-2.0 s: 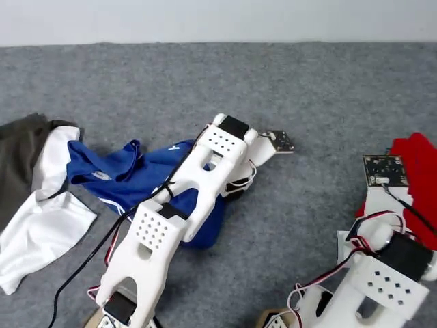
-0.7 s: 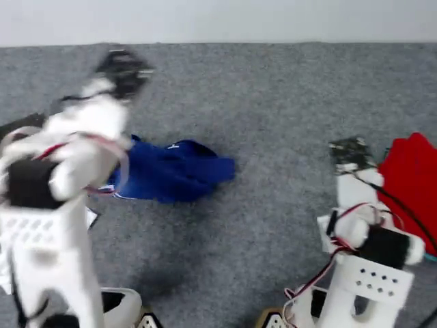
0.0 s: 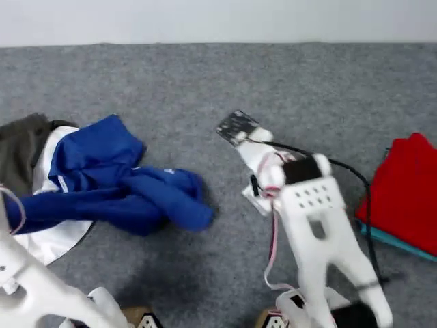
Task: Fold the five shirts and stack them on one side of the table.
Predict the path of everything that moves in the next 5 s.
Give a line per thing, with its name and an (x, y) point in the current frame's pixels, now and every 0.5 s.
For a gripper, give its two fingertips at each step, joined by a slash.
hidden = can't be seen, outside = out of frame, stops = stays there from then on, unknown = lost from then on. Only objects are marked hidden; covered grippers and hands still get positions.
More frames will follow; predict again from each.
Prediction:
blue printed t-shirt: (109, 181) (102, 195) (101, 195) (96, 198) (108, 187) (109, 179) (106, 174) (114, 172) (134, 165) (154, 158) (156, 160)
left gripper: (3, 219)/(1, 220) (3, 245)/(0, 247) (3, 245)/(0, 247) (3, 246)/(0, 249) (3, 246)/(0, 249) (3, 245)/(0, 248) (2, 242)/(0, 245) (16, 218)/(13, 220) (52, 167)/(47, 167) (87, 115)/(81, 113) (89, 125)/(82, 123)
right gripper: (260, 195)/(270, 187) (194, 195)/(205, 178) (157, 229)/(171, 210) (156, 232)/(160, 227) (177, 148)/(182, 143) (171, 105)/(176, 99) (161, 99)/(165, 94) (182, 114)/(187, 108) (219, 131)/(228, 122) (256, 148)/(268, 136) (239, 176)/(252, 164)

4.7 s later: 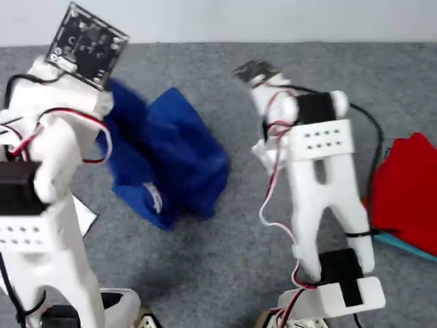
blue printed t-shirt: (163, 156) (151, 163) (142, 169) (141, 168) (142, 162) (161, 148) (184, 143) (184, 198) (197, 183) (209, 159) (215, 147)
left gripper: (101, 94)/(94, 92) (80, 145)/(73, 144) (64, 184)/(58, 184) (69, 176)/(62, 175) (69, 148)/(62, 146) (41, 106)/(34, 105) (4, 104)/(0, 108) (26, 85)/(14, 86) (89, 64)/(81, 60) (113, 36)/(106, 31) (126, 30)/(119, 26)
right gripper: (270, 154)/(284, 142) (218, 191)/(230, 179) (179, 215)/(189, 204) (195, 188)/(202, 180) (219, 150)/(223, 143) (295, 92)/(301, 86) (384, 52)/(392, 46) (356, 115)/(363, 108) (311, 119)/(317, 113) (313, 78)/(319, 72) (313, 67)/(319, 62)

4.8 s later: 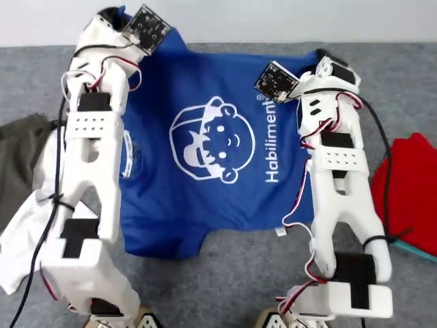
blue printed t-shirt: (215, 142) (214, 154) (213, 167) (212, 179) (213, 154) (215, 128) (201, 112) (201, 112) (207, 112) (214, 111) (221, 110)
left gripper: (126, 14)/(118, 10) (127, 54)/(120, 50) (129, 93)/(122, 90) (131, 133)/(124, 130) (127, 83)/(121, 80) (124, 34)/(117, 30) (82, 9)/(73, 6) (44, 3)/(32, 2) (61, 3)/(50, 1) (91, 2)/(81, 1) (120, 2)/(112, 0)
right gripper: (314, 56)/(320, 51) (312, 84)/(317, 79) (310, 112)/(315, 107) (307, 140)/(313, 135) (315, 93)/(321, 87) (323, 45)/(329, 40) (355, 51)/(362, 44) (394, 55)/(401, 47) (384, 51)/(391, 44) (363, 47)/(369, 41) (342, 43)/(347, 38)

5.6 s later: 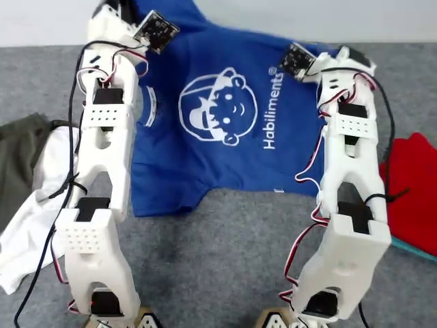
blue printed t-shirt: (222, 111) (218, 149) (217, 159) (217, 162) (218, 162) (220, 162) (223, 161) (226, 162) stops
left gripper: (132, 3)/(124, 0) (141, 89)/(135, 85) (125, 146)/(119, 143) (123, 166)/(104, 152) (130, 123)/(109, 115) (152, 139)/(132, 135) (141, 126)/(130, 124) (142, 131)/(133, 131) (132, 121)/(118, 120) (89, 131)/(73, 133) (31, 165)/(16, 171)
right gripper: (336, 53)/(341, 48) (324, 123)/(329, 118) (324, 160)/(329, 156) (324, 176)/(340, 168) (314, 145)/(333, 135) (300, 152)/(318, 143) (314, 148)/(325, 142) (316, 148)/(326, 143) (313, 142)/(326, 136) (268, 147)/(281, 139) (196, 164)/(208, 151)

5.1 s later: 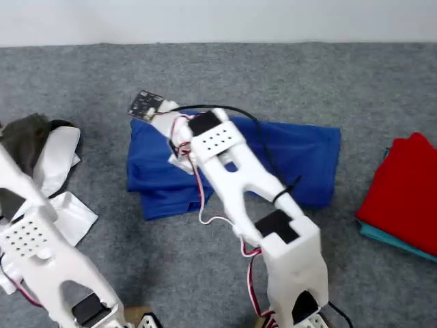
left gripper: (19, 172)/(4, 179) (15, 178)/(2, 184) (15, 178)/(2, 184) (16, 176)/(3, 183) (16, 176)/(3, 183) (16, 176)/(3, 183) (16, 176)/(3, 183) outside outside (8, 195)/(0, 200) outside
right gripper: (182, 167)/(194, 154) (169, 174)/(176, 167) (173, 156)/(179, 150) (192, 153)/(197, 148) (210, 143)/(216, 139) (193, 146)/(199, 140) (173, 147)/(180, 140) (173, 144)/(180, 137) (166, 152)/(173, 144) (168, 158)/(176, 149) (152, 191)/(160, 182)

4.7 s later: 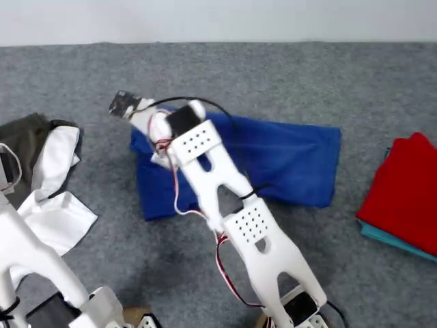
right gripper: (160, 165)/(169, 156) (146, 209)/(153, 199) (144, 202)/(149, 195) (159, 171)/(164, 166) (177, 150)/(182, 144) (171, 145)/(176, 139) (157, 142)/(163, 136) (169, 137)/(175, 131) (183, 145)/(189, 138) (181, 152)/(188, 145) (139, 163)/(146, 154)

